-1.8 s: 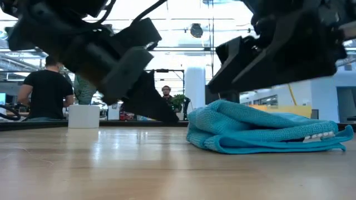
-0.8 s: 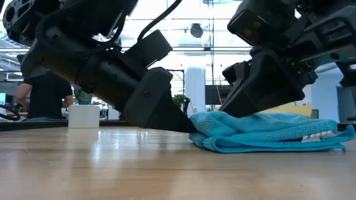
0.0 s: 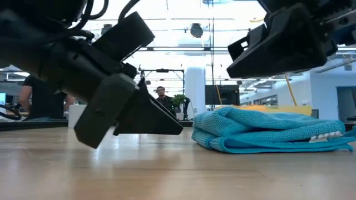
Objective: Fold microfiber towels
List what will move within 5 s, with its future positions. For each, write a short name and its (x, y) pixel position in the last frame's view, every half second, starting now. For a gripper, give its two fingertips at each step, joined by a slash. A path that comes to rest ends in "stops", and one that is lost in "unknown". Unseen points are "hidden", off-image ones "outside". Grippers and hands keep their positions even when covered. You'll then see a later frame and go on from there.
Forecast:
blue microfiber towel: (273, 131) (281, 131) (282, 132) (286, 131) (289, 131) (307, 134) (323, 136) (329, 136) (327, 133) (318, 133) (312, 134)
robot's left gripper: (176, 122)/(180, 130) (195, 133)/(203, 137) (196, 132)/(204, 135) (198, 133)/(199, 133) (207, 139)/(211, 140) (228, 127)/(236, 129) (226, 128)/(227, 128) (225, 91)/(225, 91) (277, 125)/(277, 125) (229, 123)/(229, 123) (288, 106)/(288, 106)
robot's right gripper: (225, 90)/(225, 90) (230, 104)/(230, 104) (233, 136)/(233, 136) (239, 104)/(239, 104) (225, 116)/(225, 116) (250, 144)/(250, 144) (283, 153)/(283, 153) (329, 124)/(329, 124) outside outside (313, 119)/(313, 119)

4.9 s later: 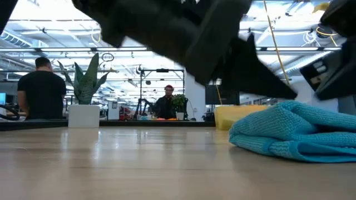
blue microfiber towel: (314, 134) (305, 135) (299, 137) (296, 140) (296, 139) (296, 139) (295, 139) (296, 128) (315, 91) (305, 119) (304, 128)
robot's left gripper: (292, 90)/(292, 90) (266, 144)/(266, 144) (285, 103)/(285, 103) (270, 128)/(270, 128) (284, 99)/(285, 99) (283, 123)/(284, 124) (283, 119)/(285, 119) (240, 75)/(242, 75) (141, 65)/(142, 66) (142, 55)/(143, 56) (147, 56)/(147, 57)
robot's right gripper: (320, 109)/(320, 109) (310, 136)/(310, 136) (313, 105)/(313, 105) (330, 133)/(330, 133) outside outside/(302, 125) (339, 177)/(300, 154) (327, 174)/(325, 173) (287, 58)/(286, 58) (283, 135)/(281, 134) outside/(307, 111)

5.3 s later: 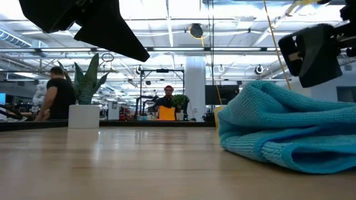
blue microfiber towel: (307, 131) (306, 132) (307, 130) (308, 125) (325, 122) (334, 140) (334, 139) (328, 140) (307, 134) (327, 83) (320, 92)
robot's left gripper: (147, 56)/(148, 57) (150, 62)/(151, 63) (150, 62)/(151, 62) (151, 62)/(151, 62) (152, 61)/(152, 62) (157, 60)/(158, 61) (156, 71)/(157, 71) (155, 80)/(156, 81) stops
robot's right gripper: outside/(299, 100) (354, 145)/(283, 119) (319, 134)/(286, 120) (293, 109)/(292, 109) outside outside outside outside (317, 171)/(314, 168) (308, 56)/(307, 56) (288, 69)/(288, 69)

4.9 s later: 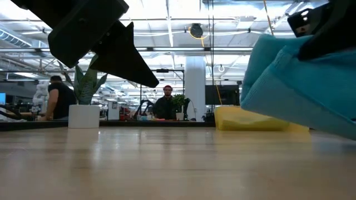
blue microfiber towel: (323, 86) (309, 118) (303, 123) (297, 129) (285, 127) (298, 92) (267, 65) (253, 86) (249, 100) (250, 104) (250, 106)
robot's left gripper: (156, 82)/(156, 83) (156, 81)/(157, 82) (158, 80)/(159, 81) (158, 80)/(159, 81) (158, 80)/(159, 81) (158, 80)/(159, 81) (160, 78)/(161, 79) (164, 78)/(165, 79) stops
robot's right gripper: (294, 68)/(294, 68) (286, 118)/(286, 118) (303, 131)/(281, 127) (304, 160)/(279, 147) (284, 160)/(283, 159) (281, 95)/(280, 95) (259, 58)/(258, 57) (244, 86)/(244, 85) (239, 105)/(239, 105) (243, 110)/(241, 107) (245, 101)/(244, 99)

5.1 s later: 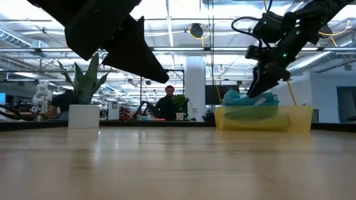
blue microfiber towel: (250, 106) (250, 107) (252, 110) (252, 110) (251, 111) (250, 111) (252, 112) (253, 112) (255, 112) stops
robot's left gripper: (166, 78)/(166, 79) (166, 78)/(167, 78) (167, 76)/(168, 77) (167, 76)/(168, 77) (168, 76)/(169, 76) (168, 76)/(169, 76) (170, 75)/(171, 75) (170, 74)/(171, 75) (171, 74)/(172, 75) (173, 72)/(174, 73) (173, 72)/(174, 73)
robot's right gripper: (248, 102)/(247, 100) (233, 88)/(234, 88) (231, 118)/(231, 118) (228, 88)/(228, 88) (228, 118)/(228, 118) (242, 104)/(242, 104) (258, 123)/(258, 123) (255, 109)/(255, 109) (252, 106)/(252, 106) (232, 109)/(232, 109) (232, 98)/(232, 98)

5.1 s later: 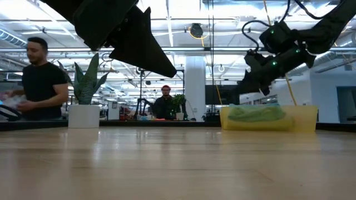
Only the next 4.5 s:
robot's left gripper: (173, 72)/(174, 73) (176, 69)/(177, 69) (173, 67)/(174, 67) (167, 20)/(168, 19) (151, 31)/(151, 31) (127, 40)/(127, 39) (105, 43)/(105, 42) (92, 47)/(91, 47) (83, 49)/(83, 49) (86, 52)/(86, 52)
robot's right gripper: (232, 97)/(232, 97) (236, 120)/(236, 120) (248, 93)/(248, 93) (280, 60)/(280, 60) (300, 62)/(300, 62) (304, 60)/(304, 60) stops

